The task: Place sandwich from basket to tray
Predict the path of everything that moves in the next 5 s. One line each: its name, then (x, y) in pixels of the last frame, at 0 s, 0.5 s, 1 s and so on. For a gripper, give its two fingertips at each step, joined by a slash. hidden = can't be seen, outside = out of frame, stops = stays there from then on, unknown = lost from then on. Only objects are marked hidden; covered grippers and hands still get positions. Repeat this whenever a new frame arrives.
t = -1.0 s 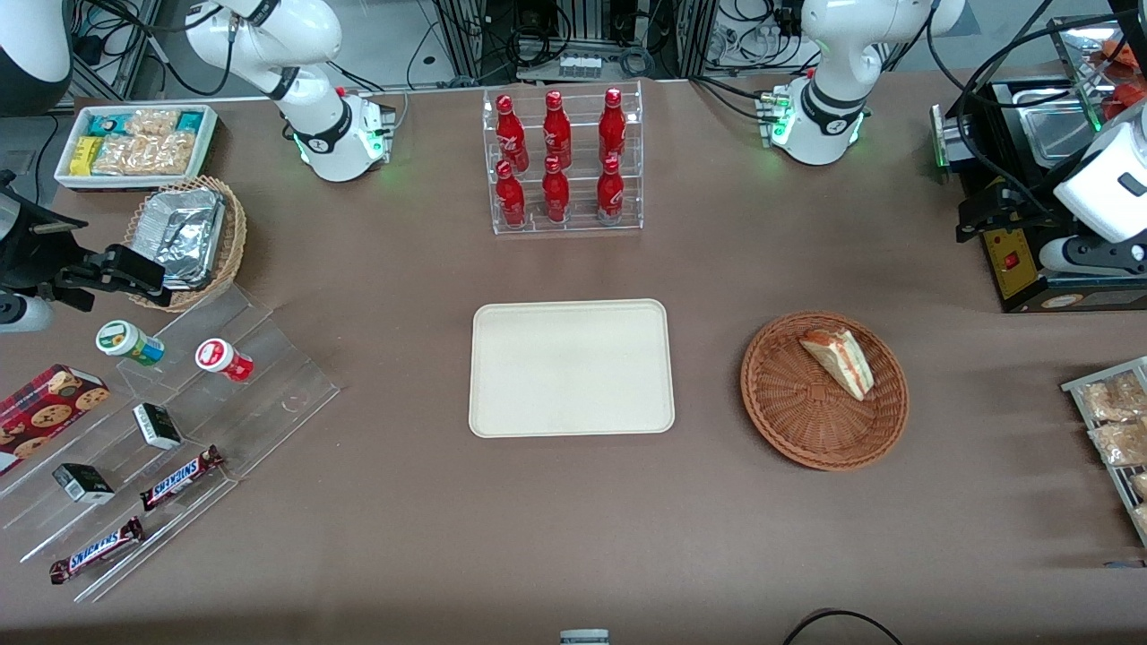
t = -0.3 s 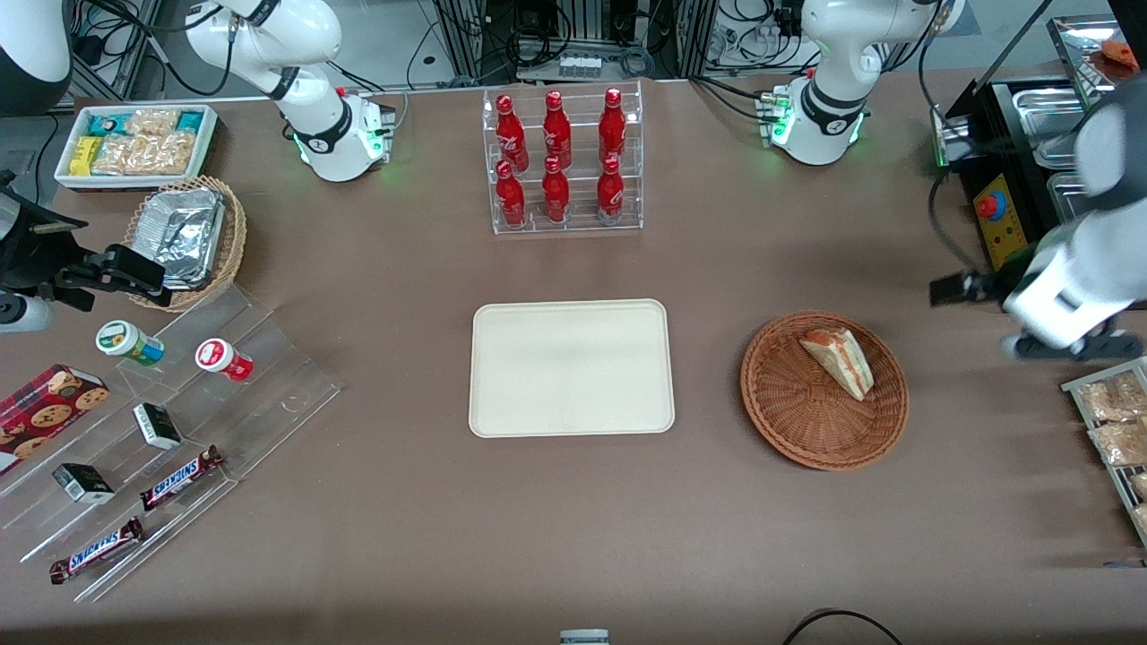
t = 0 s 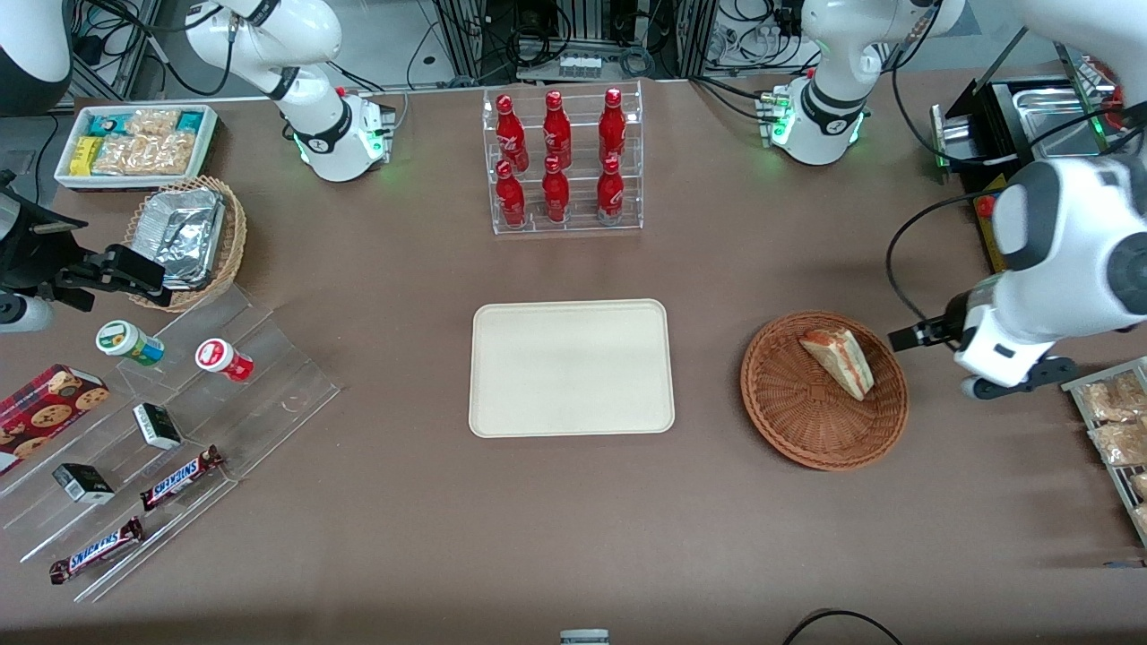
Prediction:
wrapped triangular sandwich: (839, 360) (839, 360) (839, 360) (839, 360) (839, 363) (829, 352) (785, 342) (671, 359) (598, 367) (572, 367) (564, 365)
gripper: (896, 342)/(952, 326) (854, 363)/(895, 336) (840, 368)/(877, 340) (826, 373)/(860, 346) (833, 366)/(845, 357) (846, 350)/(852, 346) (792, 337)/(799, 334) (661, 332)/(668, 330) (582, 346)/(589, 346) (566, 350)/(573, 351) (558, 350)/(566, 351)

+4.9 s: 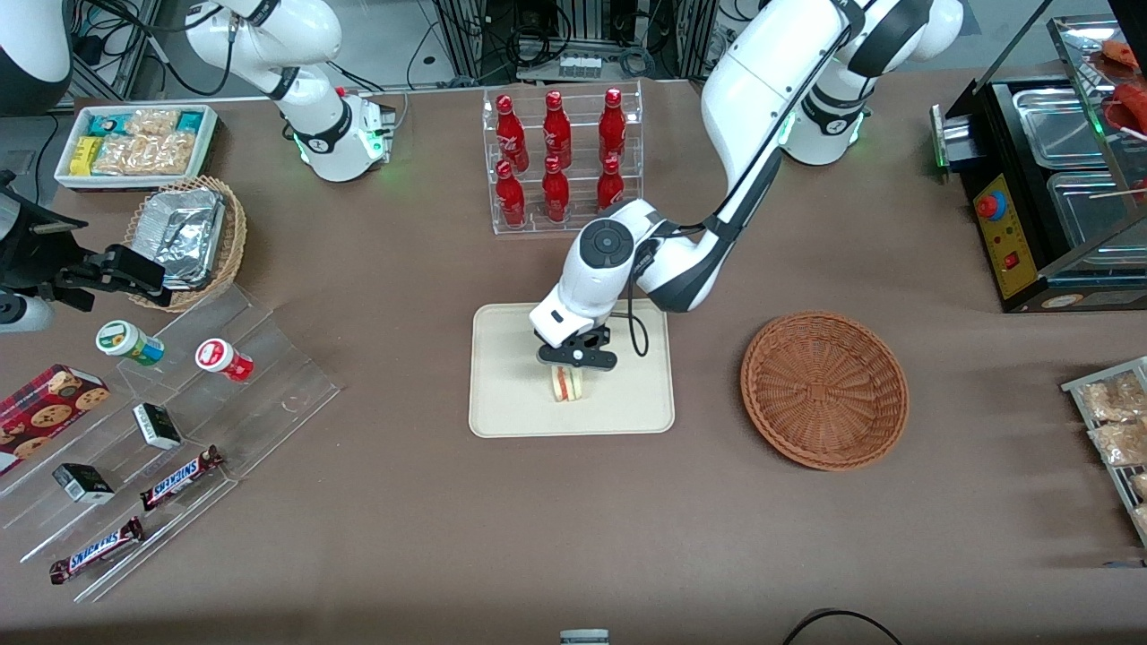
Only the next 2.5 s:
gripper: (561, 352)/(568, 353) (549, 349)/(580, 353) (563, 355)/(614, 356) (652, 335)/(709, 324) (818, 316)/(881, 302) (927, 299)/(996, 295)

